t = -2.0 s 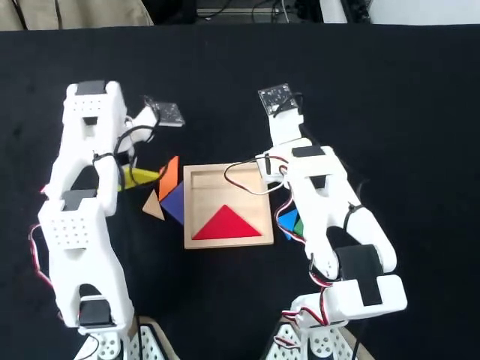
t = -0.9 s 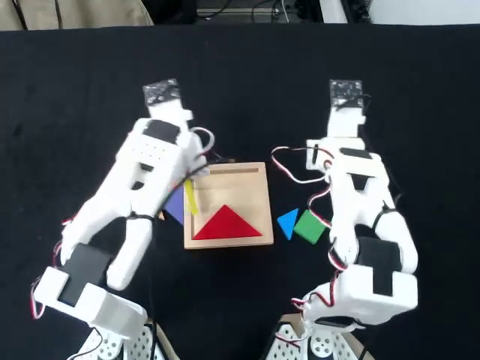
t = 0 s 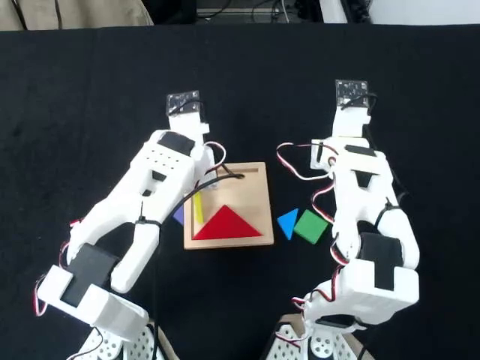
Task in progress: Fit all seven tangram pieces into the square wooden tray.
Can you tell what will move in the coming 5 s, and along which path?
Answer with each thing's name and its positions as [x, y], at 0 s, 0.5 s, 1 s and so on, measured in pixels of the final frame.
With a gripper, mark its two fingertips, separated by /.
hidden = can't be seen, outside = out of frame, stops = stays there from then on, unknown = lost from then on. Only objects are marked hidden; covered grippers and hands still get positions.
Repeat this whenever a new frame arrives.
yellow triangle: [197, 195] [196, 200] [197, 203] [202, 204] hidden [204, 202] [205, 201] [205, 202] [203, 207] [202, 207] [197, 211]
square wooden tray: [227, 205] [227, 205] [227, 205] [227, 205] [227, 205] [227, 205] [227, 205] [227, 205] [225, 207] [225, 207] [221, 213]
red triangle: [226, 227] [226, 227] [226, 227] [226, 227] [226, 227] [226, 227] [226, 227] [226, 227] [227, 227] [227, 227] [219, 234]
left gripper: [192, 189]/[202, 187] [191, 194]/[201, 193] [193, 195]/[206, 195] [196, 189]/[216, 190] [212, 193]/[233, 196] [209, 195]/[230, 197] [212, 191]/[232, 194] [211, 188]/[232, 192] [204, 185]/[225, 190] [226, 193]/[249, 204] [230, 200]/[252, 213]

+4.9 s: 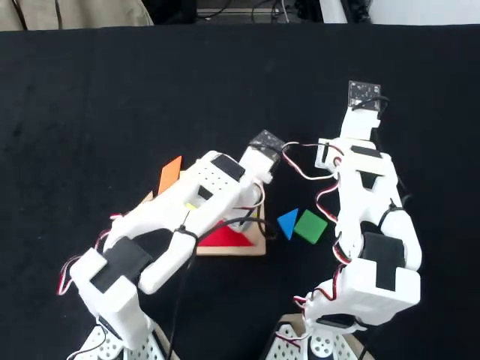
orange parallelogram: [170, 177] [170, 177] [170, 177] [170, 177] [170, 177] [170, 177] [170, 178] [166, 183] [163, 187] [162, 180] [177, 171]
left gripper: [230, 204]/[251, 217] [229, 184]/[253, 198] [147, 201]/[175, 209] [141, 189]/[169, 194] [140, 177]/[168, 178] [156, 165]/[184, 163] [157, 163]/[183, 159] [158, 171]/[178, 167] [158, 179]/[173, 178] [158, 171]/[172, 170] [173, 163]/[187, 166]
right gripper: [346, 164]/[330, 160] [346, 164]/[330, 160] [346, 163]/[330, 160] [322, 161]/[305, 161] [303, 159]/[286, 163] [306, 161]/[289, 164] [304, 164]/[287, 167] [303, 165]/[287, 169] [303, 165]/[287, 169] [303, 165]/[287, 169] [318, 162]/[301, 164]

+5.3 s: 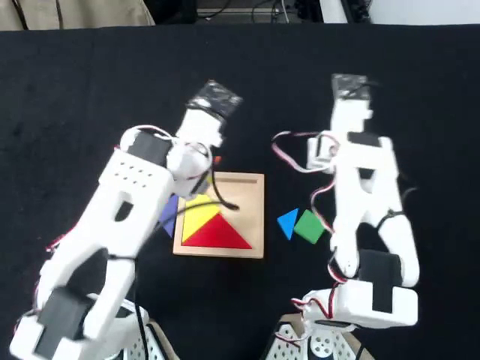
orange parallelogram: [201, 168] [213, 158] [187, 155] [186, 149] hidden [193, 162] [192, 162] [192, 163] [200, 158] [220, 143] [242, 171]
left gripper: [194, 164]/[209, 174] [207, 157]/[223, 168] [177, 150]/[203, 155] [182, 149]/[206, 155] [188, 157]/[211, 167] [183, 157]/[210, 173] [182, 158]/[209, 174] [181, 159]/[208, 176] [179, 163]/[205, 176] [175, 170]/[197, 175] [144, 186]/[170, 189]
right gripper: [340, 158]/[323, 157] [350, 146]/[334, 142] [306, 140]/[286, 146] [234, 156]/[217, 170] [206, 157]/[193, 169] [200, 156]/[191, 164] [199, 156]/[190, 165] [197, 157]/[189, 165] [205, 153]/[197, 161] [226, 142]/[218, 149] [248, 167]/[241, 176]

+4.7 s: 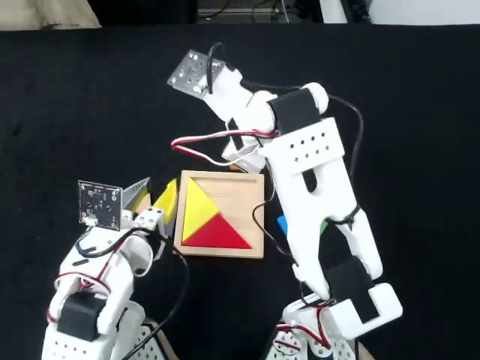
orange parallelogram: [235, 153] [247, 183] [247, 196] hidden hidden hidden hidden hidden hidden [240, 220] [240, 226]
left gripper: [149, 178]/[175, 179] [140, 191]/[167, 196] [126, 187]/[153, 188] stops
right gripper: [240, 149]/[233, 157] [253, 179]/[247, 188] [253, 193]/[248, 202] [258, 202]/[254, 211] [253, 210]/[250, 219] [263, 200]/[259, 209] [257, 212]/[253, 221] [255, 218]/[253, 228] [252, 209]/[249, 223] [250, 205]/[246, 222] [247, 208]/[244, 225]

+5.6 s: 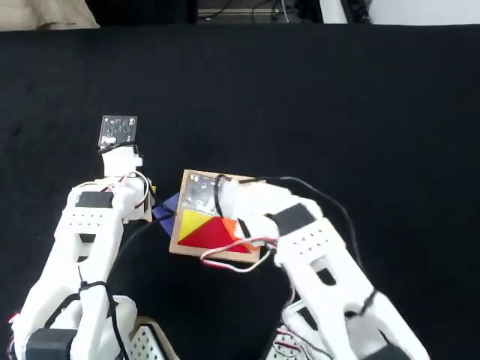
right gripper: [245, 212]/[242, 229] [234, 214]/[231, 227] [228, 210]/[224, 222] [225, 210]/[222, 222] [228, 212]/[224, 223] [235, 208]/[231, 219] [238, 205]/[233, 215] [246, 199]/[239, 207] [256, 192]/[247, 198] [262, 188]/[252, 192] [261, 188]/[251, 191]

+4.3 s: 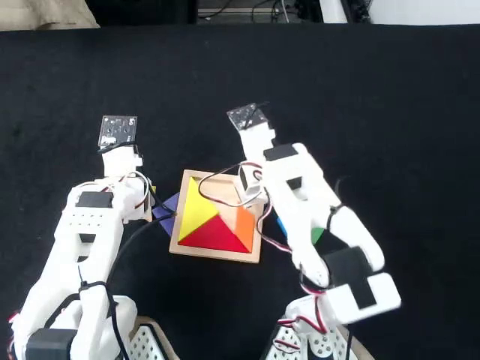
yellow triangle: [195, 210] [195, 210] [196, 211] [203, 212] [210, 214] [210, 215] stops
orange parallelogram: [244, 228] [244, 227] [245, 227] [253, 221] [262, 216] [261, 220] [261, 227] stops
square wooden tray: [219, 216] [219, 216] [219, 215] [227, 215] [235, 214] [235, 216] [235, 220] stops
red triangle: [215, 236] [215, 236] [215, 236] [226, 235] [237, 233] [236, 236] [234, 240] stops
purple triangle: [167, 214] [167, 214] [167, 214] [166, 215] [166, 215] [166, 215] [166, 215] [166, 215] [166, 216] [169, 219] [172, 223]
left gripper: [126, 191]/[155, 188] [126, 191]/[155, 188] [126, 191]/[155, 188] [126, 191]/[155, 189] [127, 191]/[155, 189] [127, 191]/[155, 189] [127, 191]/[155, 189] [107, 196]/[135, 191] [66, 207]/[93, 197] [56, 215]/[81, 203] [46, 223]/[70, 209]
right gripper: [262, 188]/[252, 192] [261, 188]/[252, 192] [261, 187]/[251, 190] [265, 180]/[255, 183] [269, 173]/[259, 176] [271, 176]/[261, 179] [273, 183]/[263, 186] [252, 182]/[241, 187] [211, 174]/[200, 182] [199, 186]/[188, 195] [187, 198]/[176, 207]

